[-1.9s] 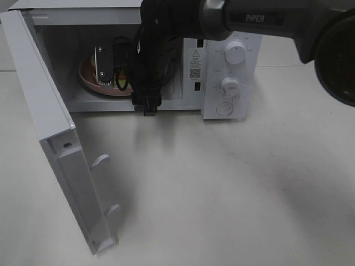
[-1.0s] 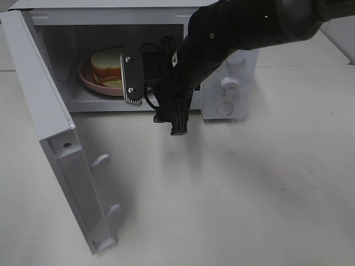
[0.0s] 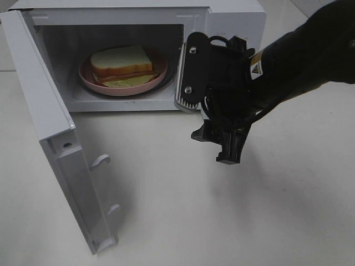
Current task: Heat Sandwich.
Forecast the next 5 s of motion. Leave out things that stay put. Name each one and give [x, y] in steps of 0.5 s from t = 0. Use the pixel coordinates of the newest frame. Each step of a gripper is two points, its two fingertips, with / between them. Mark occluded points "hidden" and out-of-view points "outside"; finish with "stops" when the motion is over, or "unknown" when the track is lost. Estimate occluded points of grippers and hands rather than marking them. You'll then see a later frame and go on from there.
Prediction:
right gripper: [192, 136]/[195, 91] [247, 144]/[252, 113] [302, 152]/[308, 135] [346, 158]/[354, 152] outside outside outside outside outside outside outside

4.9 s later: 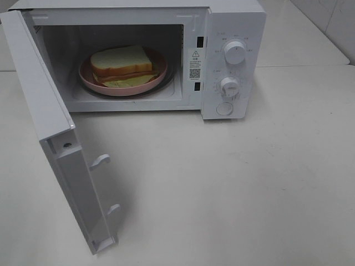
white microwave door: [57, 130] [57, 130] [57, 130] [57, 130] [57, 130] [57, 130] [64, 125] [97, 99] [110, 80] [112, 73] [112, 69]
left gripper: outside outside outside outside outside outside [27, 83]/[29, 91] [63, 78]/[66, 85] [99, 59]/[102, 65] [123, 51]/[127, 56] [144, 45]/[148, 49]

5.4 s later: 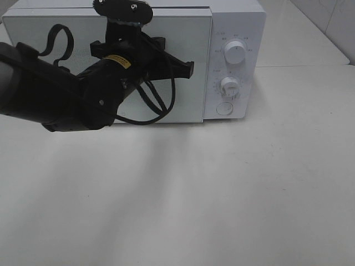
left gripper: [159, 40]/[164, 43] [159, 39]/[164, 42] [156, 42]/[162, 44] [154, 65]/[167, 69] [131, 94]/[164, 108] [97, 113]/[111, 131] [7, 121]/[12, 129] outside outside outside outside

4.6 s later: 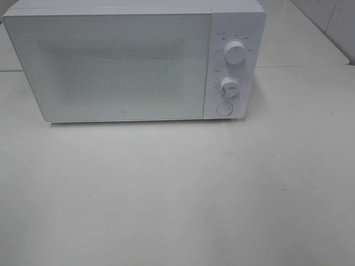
right gripper: outside outside outside outside outside outside outside outside [335, 60]/[347, 49] [312, 57]/[334, 44] [281, 67]/[308, 60]

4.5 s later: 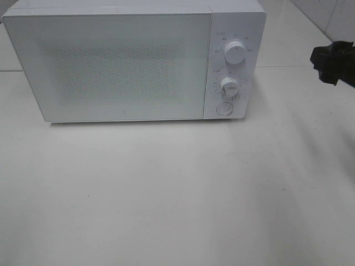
right gripper: [312, 57]/[334, 44] [281, 67]/[308, 60] [250, 78]/[281, 76] [224, 85]/[258, 85] [213, 89]/[248, 88] [209, 87]/[245, 87] [210, 86]/[245, 86] [210, 85]/[244, 85] [220, 85]/[239, 86] [220, 83]/[239, 88] [223, 80]/[236, 92]

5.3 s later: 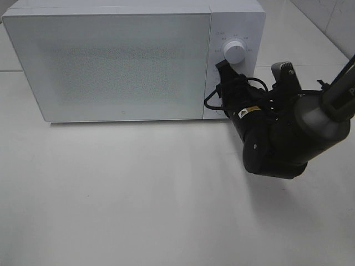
right gripper: [226, 78]/[233, 95] [230, 77]/[230, 96] [232, 77]/[228, 96] [231, 77]/[228, 96] [220, 66]/[218, 114] [218, 67]/[219, 115] [213, 84]/[233, 121] [214, 99]/[233, 109] [248, 148]/[258, 129] [297, 158]/[312, 134] outside

